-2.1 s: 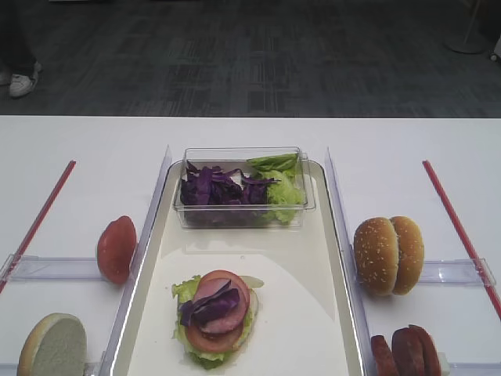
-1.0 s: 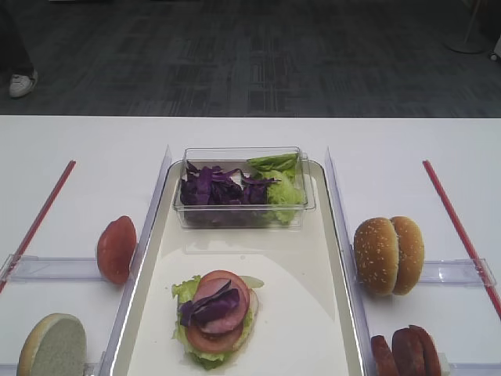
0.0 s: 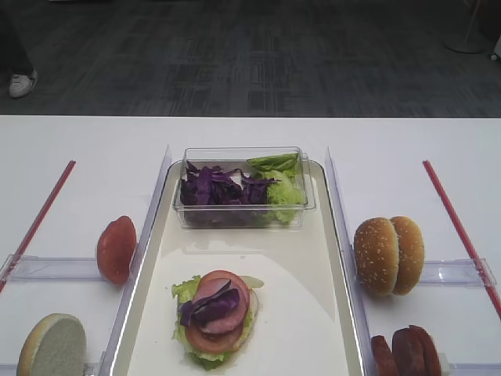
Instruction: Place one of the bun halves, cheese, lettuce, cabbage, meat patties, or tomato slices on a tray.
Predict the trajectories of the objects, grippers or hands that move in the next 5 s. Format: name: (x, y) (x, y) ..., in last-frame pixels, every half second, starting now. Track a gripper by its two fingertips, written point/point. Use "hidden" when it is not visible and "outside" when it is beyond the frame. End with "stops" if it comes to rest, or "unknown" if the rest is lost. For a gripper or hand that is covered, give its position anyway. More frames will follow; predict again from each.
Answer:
robot's right gripper: outside (482, 146)/outside (433, 138)/(472, 151) (387, 176)/(425, 189) (372, 199)/(408, 211) (366, 203)/(401, 213) (352, 228)/(387, 234) (361, 237)/(387, 241) (364, 243)/(390, 247) (367, 249)/(387, 252) (369, 249)/(387, 252)

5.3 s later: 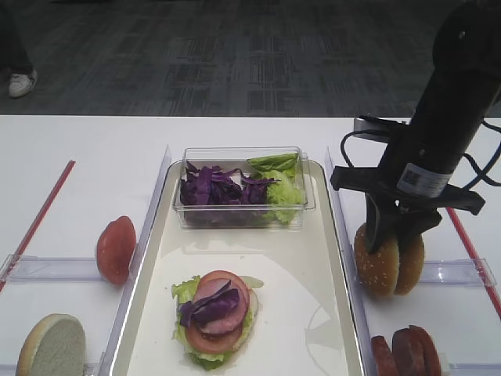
sesame bun top: (377, 258) (377, 258) (377, 258) (379, 251) (383, 240) (370, 237) (322, 248) (276, 261) (245, 271) (215, 281) (200, 278)
robot's right gripper: (370, 249)/(387, 252) (370, 249)/(387, 252) (372, 249)/(386, 251) (374, 241)/(388, 243) (377, 233)/(391, 235) (377, 213)/(391, 216) (324, 240)/(336, 246) (287, 235)/(296, 243) (263, 232)/(270, 242) (222, 270)/(229, 279) (208, 267)/(215, 276)

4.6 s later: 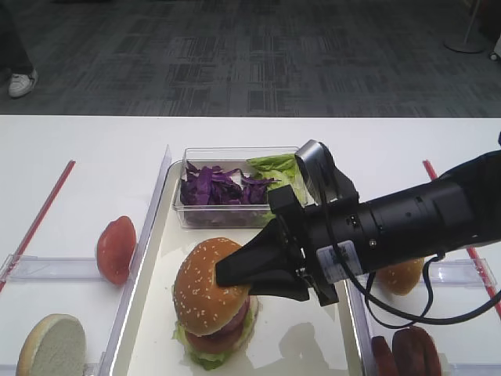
sesame bun top: (212, 287) (197, 276) (199, 292) (199, 294) (209, 291) (216, 294) (217, 297) (217, 299) stops
robot's right gripper: (220, 274)/(226, 283) (202, 265)/(209, 273) (203, 281)/(210, 289) (204, 285)/(210, 292) (219, 283)/(226, 290) (215, 280)/(230, 297) (215, 292)/(237, 316) (219, 303)/(244, 329) (233, 313)/(264, 333) (260, 289)/(298, 303) (279, 228)/(316, 234)

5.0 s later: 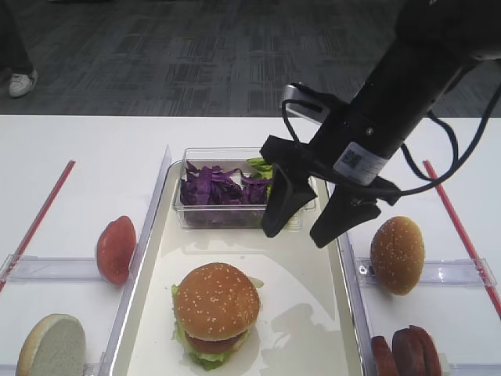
robot's right gripper: (273, 231)/(311, 239) (339, 182)/(372, 185) (450, 147)/(487, 149) outside outside outside outside outside outside stops

